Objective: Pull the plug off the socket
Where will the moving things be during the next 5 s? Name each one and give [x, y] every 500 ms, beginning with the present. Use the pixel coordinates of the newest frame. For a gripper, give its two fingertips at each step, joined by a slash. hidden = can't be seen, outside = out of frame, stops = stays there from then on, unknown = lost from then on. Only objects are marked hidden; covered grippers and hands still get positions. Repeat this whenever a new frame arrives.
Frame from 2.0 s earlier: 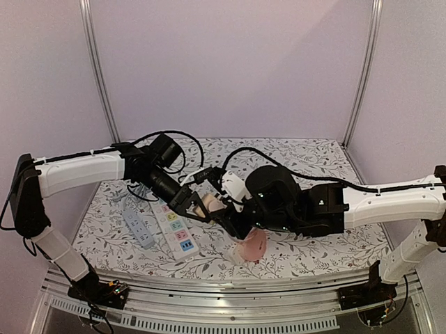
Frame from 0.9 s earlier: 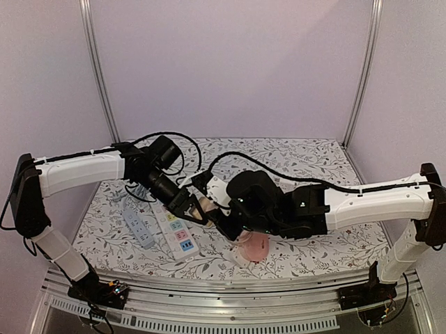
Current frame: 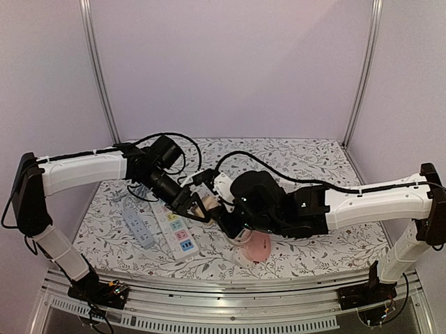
beige cube socket: [205, 208] [205, 205] [208, 205] [204, 204] [204, 203] [203, 202] [201, 201] [200, 201] [198, 195] [199, 190] [204, 194]
round pink power socket: [256, 246] [257, 245] [259, 242] [258, 243] [257, 243] [256, 243] [255, 243] [254, 243] [250, 242] stops
pink coiled cord with round plug: [235, 226] [235, 224] [238, 224] [236, 223] [235, 222] [234, 221] [233, 221] [233, 221] [225, 211] [224, 204] [227, 207]
white square plug adapter: [241, 259] [242, 258] [243, 256] [243, 256] [242, 256] [239, 255] [237, 254] [236, 254] [230, 249] [227, 243] [229, 244]
robot's left gripper: [202, 218]/[208, 219] [205, 214]/[210, 215] [205, 214]/[212, 214] [202, 213]/[209, 213] [202, 211]/[209, 211] [201, 211]/[208, 211] [198, 209]/[205, 209] [199, 211]/[205, 210] [196, 205]/[203, 203] [196, 199]/[203, 196] [202, 203]/[207, 201]
robot's right gripper: [210, 212]/[218, 205] [211, 210]/[219, 202] [215, 205]/[222, 199] [208, 209]/[216, 203] [208, 208]/[217, 201] [208, 207]/[216, 201] [204, 207]/[213, 200] [205, 207]/[213, 200] [204, 217]/[223, 202] [215, 215]/[235, 204] [212, 212]/[227, 202]

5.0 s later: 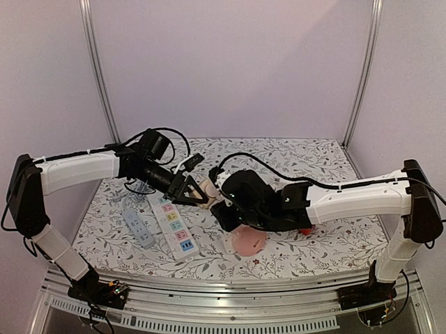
beige cube socket: [204, 194] [206, 193] [208, 189] [207, 193] [207, 191] [209, 189] [207, 191] [196, 188] [192, 189] [199, 200] [219, 203]
pink coiled cord with round plug: [227, 207] [229, 207] [231, 205] [228, 206] [227, 203] [229, 202] [227, 203] [237, 194] [241, 192] stops
white square plug adapter: [229, 244] [236, 241] [234, 239] [227, 241] [224, 239] [228, 239] [222, 240] [224, 236] [226, 234] [226, 234] [230, 233]
robot's left gripper: [202, 204]/[207, 201] [201, 200]/[209, 201] [203, 196]/[211, 199] [204, 201]/[209, 202] [202, 198]/[208, 199] [203, 195]/[210, 199] [205, 199]/[208, 198] [191, 194]/[201, 196] [183, 195]/[193, 196] [182, 210]/[193, 212] [177, 202]/[196, 204]
robot's right gripper: [212, 211]/[226, 202] [220, 209]/[223, 207] [223, 207]/[227, 205] [220, 208]/[223, 206] [218, 206]/[221, 204] [221, 207]/[224, 205] [218, 205]/[222, 203] [227, 201]/[230, 199] [231, 195]/[235, 193] stops

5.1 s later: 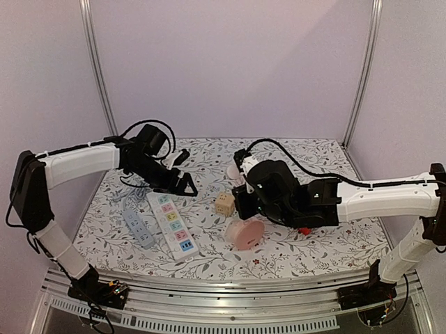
beige cube socket: [224, 204] hidden hidden [228, 197] [230, 194] [230, 194] [230, 194] hidden hidden hidden hidden
round pink power socket: [248, 234] [230, 221] [224, 220] [227, 219] [223, 217] [223, 217] [223, 217] [223, 217] [223, 216] [223, 210] [221, 198]
pink coiled cord with round plug: [243, 189] [227, 187] [225, 206] [253, 225] [268, 238] [259, 248] [259, 248] [259, 248] [262, 246] [267, 238] [263, 230]
white square plug adapter: [231, 232] [212, 221] [208, 228] [216, 231] [217, 229] [217, 229] [217, 229] [218, 229] [219, 228] [221, 222] [221, 210]
green plug adapter: hidden hidden [208, 211] [224, 215] [233, 216] [233, 216] [233, 216] hidden hidden hidden hidden
pink square plug adapter: hidden hidden hidden [224, 204] [225, 207] [226, 207] [226, 207] hidden hidden hidden [220, 179]
robot's left gripper: [177, 192]/[196, 194] [168, 171]/[187, 174] [166, 171]/[185, 173] [182, 180]/[197, 181] [196, 200]/[211, 203] [196, 193]/[214, 194] [177, 170]/[195, 169] [170, 163]/[189, 163] [170, 164]/[189, 164] [176, 169]/[194, 167] [191, 180]/[203, 173]
robot's right gripper: [234, 191]/[237, 190] [202, 171]/[205, 170] [207, 217]/[209, 216] [236, 227]/[248, 225] [256, 222]/[282, 220] [257, 194]/[287, 191] [226, 210]/[252, 207] [221, 216]/[241, 214] [228, 216]/[239, 215] [236, 214]/[243, 214] [229, 182]/[236, 183]

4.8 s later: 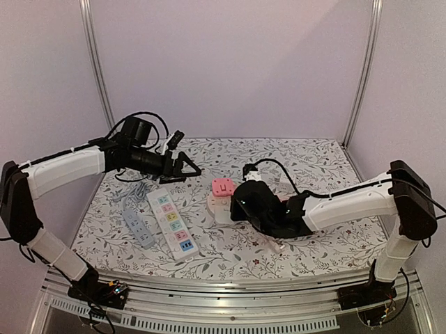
round pink power socket: [224, 205] [218, 190] [216, 183] [217, 183] [218, 185] [216, 183] [216, 183] [216, 184] [215, 184] [209, 180] [198, 171]
pink coiled cord with round plug: [268, 235] [256, 224] [251, 220] [252, 220] [252, 221] [253, 221] [251, 221] [249, 222] [247, 222] [241, 217] [230, 206]
white square plug adapter: [224, 217] [219, 203] [217, 196] [217, 197] [219, 198] [217, 197] [217, 197] [217, 198] [215, 198] [211, 194] [203, 186]
pink square plug adapter: [223, 187] [217, 170] [215, 163] [216, 163] [217, 164] [215, 163] [215, 163] [216, 164] [214, 164] [209, 160] [198, 152]
robot's left gripper: [186, 178]/[200, 173] [195, 182]/[205, 174] [200, 184]/[206, 178] [205, 185]/[208, 182] [206, 186]/[208, 183] [205, 184]/[207, 181] [203, 183]/[205, 181] [203, 184]/[206, 182] [201, 183]/[204, 181] [196, 183]/[199, 181] [190, 181]/[194, 179]
robot's right gripper: [233, 198]/[240, 198] [227, 177]/[235, 177] [226, 178]/[233, 177] [227, 177]/[235, 177] [230, 178]/[238, 178] [226, 178]/[234, 177] [226, 177]/[235, 177] [228, 178]/[236, 178] [223, 178]/[232, 177] [232, 169]/[240, 169] [237, 171]/[245, 171]

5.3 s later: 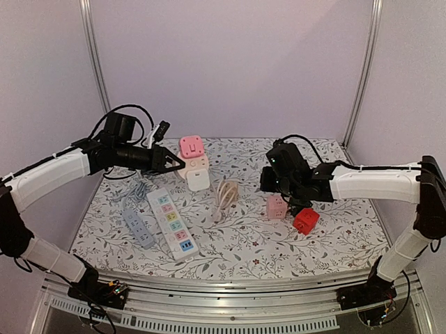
round pink power socket: [192, 166] [192, 166] [193, 167] [200, 174] [209, 186] [217, 198] [220, 201] stops
pink coiled cord with round plug: [224, 200] [224, 200] [224, 201] [229, 212] [239, 228] [249, 245] stops
white square plug adapter: [198, 180] [198, 181] [198, 183] [204, 190] [209, 203] [214, 217] [217, 220] stops
pink square plug adapter: [192, 147] [192, 148] [193, 149] [201, 156] [211, 167] [220, 178] [223, 193] [223, 199] [221, 198] stops
robot's left gripper: [180, 166]/[184, 165] [180, 167]/[184, 165] [180, 168]/[184, 166] [189, 176]/[192, 174] [207, 194]/[208, 194] [207, 196]/[207, 197] [209, 199]/[210, 198] stops
robot's right gripper: [261, 178]/[268, 178] [244, 207]/[250, 208] [242, 207]/[258, 208] [242, 177]/[262, 176] [226, 174]/[240, 171] [218, 182]/[227, 178] [220, 182]/[227, 176] [217, 214]/[234, 192] [221, 216]/[241, 188] [224, 206]/[240, 184] [223, 205]/[239, 183]

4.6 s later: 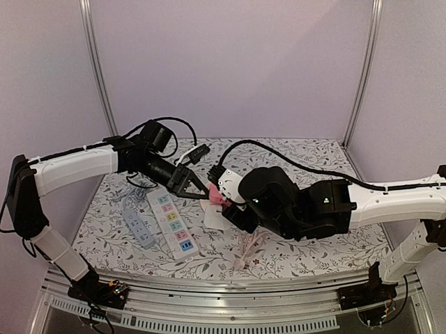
round pink power socket: [220, 200] [220, 201] [221, 206] [222, 211] [222, 214] [222, 213] [222, 212] [222, 209] [222, 205] stops
pink coiled cord with round plug: [249, 247] [250, 248] [250, 253] [250, 258] [249, 261] [249, 260] [249, 259] [249, 258] [251, 255] stops
white square plug adapter: [217, 218] [217, 219] [217, 224] [216, 230] [216, 233] [216, 232] [217, 230] [218, 228] [219, 224] stops
robot's left gripper: [209, 198]/[210, 197] [209, 199]/[210, 198] [210, 208]/[211, 208] [210, 208]/[210, 208] [211, 210]/[211, 210] [211, 209]/[212, 210] [211, 206]/[212, 206] [210, 205]/[211, 204] [211, 202]/[212, 201] stops
robot's right gripper: [224, 205]/[239, 184] [222, 204]/[239, 181] [221, 194]/[237, 173] [235, 179]/[257, 161] [225, 192]/[242, 181] [224, 193]/[232, 187] [226, 194]/[232, 188] [220, 201]/[226, 194] [221, 203]/[230, 191] [225, 203]/[233, 189] [226, 198]/[230, 191]

